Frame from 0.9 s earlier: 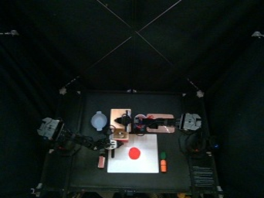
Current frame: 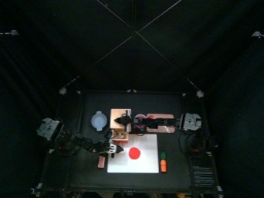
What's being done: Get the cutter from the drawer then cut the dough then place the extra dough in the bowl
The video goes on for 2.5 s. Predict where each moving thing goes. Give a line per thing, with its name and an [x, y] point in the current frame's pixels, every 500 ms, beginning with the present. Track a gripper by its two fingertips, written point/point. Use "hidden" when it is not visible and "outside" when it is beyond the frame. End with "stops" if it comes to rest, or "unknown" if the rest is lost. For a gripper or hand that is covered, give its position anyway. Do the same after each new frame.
left gripper: [123, 150]/[123, 149] [115, 145]/[116, 141] [109, 141]/[110, 135] [109, 140]/[110, 133] stops
right gripper: [115, 120]/[115, 121] [117, 127]/[117, 128] [119, 133]/[119, 134] stops

